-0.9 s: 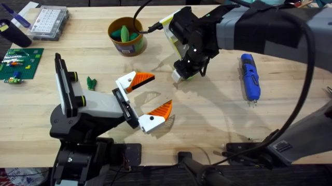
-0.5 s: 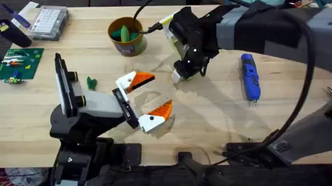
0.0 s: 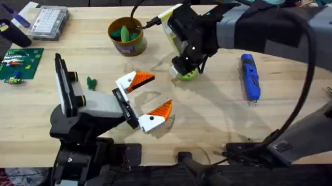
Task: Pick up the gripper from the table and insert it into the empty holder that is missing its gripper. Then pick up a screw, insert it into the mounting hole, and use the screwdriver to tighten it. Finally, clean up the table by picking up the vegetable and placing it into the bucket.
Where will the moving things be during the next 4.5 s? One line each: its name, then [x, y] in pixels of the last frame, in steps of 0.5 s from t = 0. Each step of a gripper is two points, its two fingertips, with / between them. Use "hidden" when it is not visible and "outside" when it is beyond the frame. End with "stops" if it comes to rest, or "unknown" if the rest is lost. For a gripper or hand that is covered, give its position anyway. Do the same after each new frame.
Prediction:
right gripper: [175, 78]/[196, 59] [178, 75]/[193, 61] [180, 72]/[190, 63] [182, 69]/[187, 65] [183, 70]/[188, 66] [182, 68]/[188, 63] [179, 65]/[190, 58] [181, 66]/[189, 62] [183, 68]/[188, 65] [184, 69]/[188, 67]

